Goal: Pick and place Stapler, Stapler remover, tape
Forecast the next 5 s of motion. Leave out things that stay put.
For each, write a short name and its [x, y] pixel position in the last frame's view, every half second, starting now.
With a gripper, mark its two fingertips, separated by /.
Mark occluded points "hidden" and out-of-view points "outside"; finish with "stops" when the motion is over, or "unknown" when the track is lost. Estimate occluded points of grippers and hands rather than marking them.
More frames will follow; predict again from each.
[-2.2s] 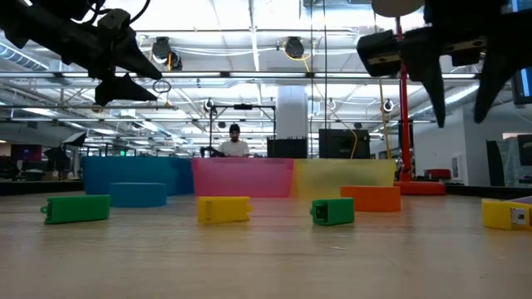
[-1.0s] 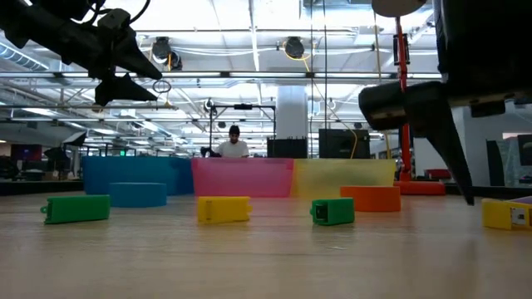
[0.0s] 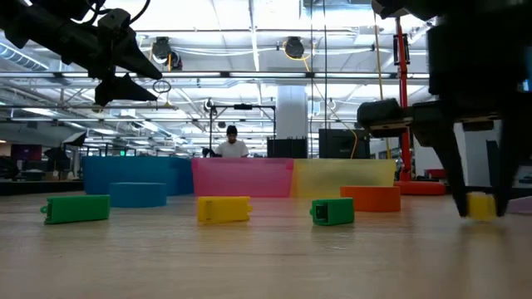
yellow mini stapler with label: [480, 207] [391, 94] [319, 97] hidden hidden hidden hidden hidden hidden hidden hidden
robot's left gripper: [157, 99]/[163, 79] [157, 99]/[163, 78] [157, 100]/[164, 81] [156, 101]/[165, 82] [155, 101]/[165, 81] [156, 101]/[165, 82] [156, 101]/[165, 81] [156, 101]/[165, 81] [156, 97]/[163, 75] [153, 89]/[154, 63] [151, 87]/[152, 60]
robot's right gripper: [487, 216]/[464, 214] [382, 100]/[374, 102] [310, 97]/[312, 97] [310, 150]/[313, 150] [310, 172]/[314, 173] [313, 173]/[319, 173] [305, 142]/[312, 145] [332, 68]/[333, 78] [375, 56]/[376, 65] [375, 60]/[375, 74] [386, 9]/[379, 26]

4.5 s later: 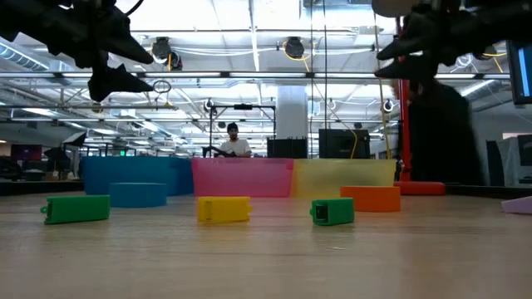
green mini stapler: [332, 211] [332, 211] [332, 211] [332, 211] [332, 211] [332, 211] [332, 211] [332, 211] [332, 211] [332, 211] [326, 185]
robot's left gripper: [153, 89]/[154, 63] [151, 87]/[152, 60] [151, 87]/[152, 60] [151, 87]/[152, 60] [151, 87]/[152, 60] [158, 53]/[145, 24] [150, 46]/[130, 14] [140, 57]/[115, 24] [139, 65]/[114, 31] stops
robot's right gripper: [375, 60]/[375, 74] [386, 9]/[379, 26] outside outside [393, 45]/[362, 62] [374, 127]/[348, 130] [363, 133]/[324, 133] [369, 189]/[325, 182] [343, 192]/[304, 181] [338, 229]/[298, 216] [331, 225]/[312, 219]

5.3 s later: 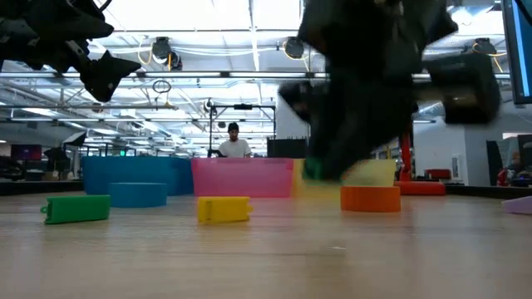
green mini stapler: [322, 169] [293, 87] [316, 126] hidden hidden hidden hidden hidden hidden hidden hidden
robot's right gripper: [315, 176]/[305, 174] [281, 85]/[281, 85] [312, 133]/[315, 133] [306, 165]/[309, 165] [308, 172]/[314, 171] [303, 152]/[310, 151] [279, 34]/[276, 45] outside [248, 76]/[234, 88] [236, 150]/[219, 155] [237, 159]/[219, 162]

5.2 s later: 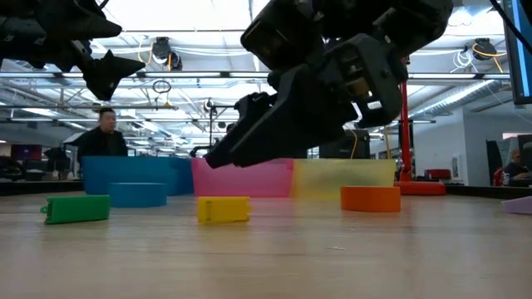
yellow mini stapler: [224, 209] [224, 209] [220, 209] [217, 198] [220, 135] [259, 82] [294, 124] [304, 154] hidden hidden hidden
robot's right gripper: [227, 155]/[210, 158] [223, 206]/[208, 201] [226, 217]/[215, 212] [219, 211]/[215, 209] [211, 114]/[210, 117] [267, 84]/[269, 84] [298, 124]/[301, 124] [310, 168]/[313, 167] [313, 174]/[316, 173] stops

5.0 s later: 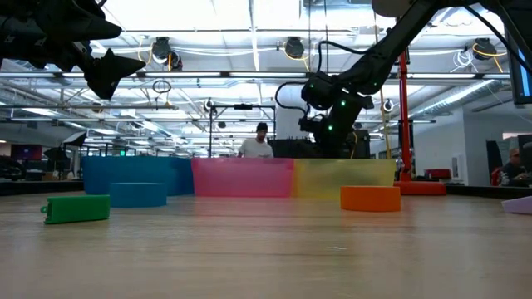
robot's left gripper: [144, 63]/[122, 32] [144, 64]/[122, 31] [145, 53]/[125, 16] [154, 18]/outside outside [154, 32]/outside [88, 96]/[93, 30] [104, 118]/[122, 73] [119, 101]/[138, 44] [75, 161]/[108, 135] [60, 208]/[91, 191]
robot's right gripper: [310, 174]/[317, 172] [289, 110]/[293, 113] [335, 55]/[335, 56] [384, 55]/[384, 55] [404, 51]/[404, 51] [409, 57]/[409, 57] stops

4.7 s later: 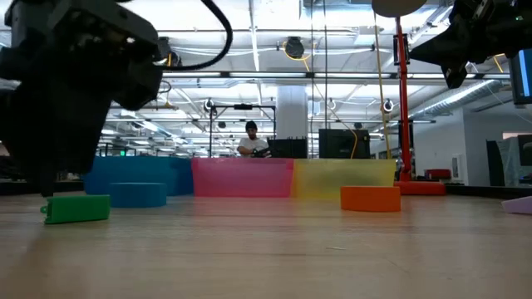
green mini stapler: [76, 209] [76, 209] [76, 209] [81, 202] [104, 167] [157, 86] hidden [283, 18] [283, 25] [283, 32] [283, 30]
robot's left gripper: [51, 189]/[83, 171] [55, 220]/[85, 207] [53, 223]/[83, 211] [57, 224]/[88, 213] [61, 223]/[75, 219] [152, 103]/[158, 92] outside [284, 21]/[287, 11] [285, 21]/[288, 11] [281, 34]/[283, 25] [281, 34]/[283, 25]
robot's right gripper: [409, 56]/[409, 56] [409, 56]/[409, 56] [408, 56]/[408, 56] [408, 56]/[408, 56] [409, 56]/[409, 56] [406, 19]/[405, 19] outside outside/[309, 25] [285, 13]/[280, 38] [290, 16]/[285, 40] [292, 11]/[286, 37]

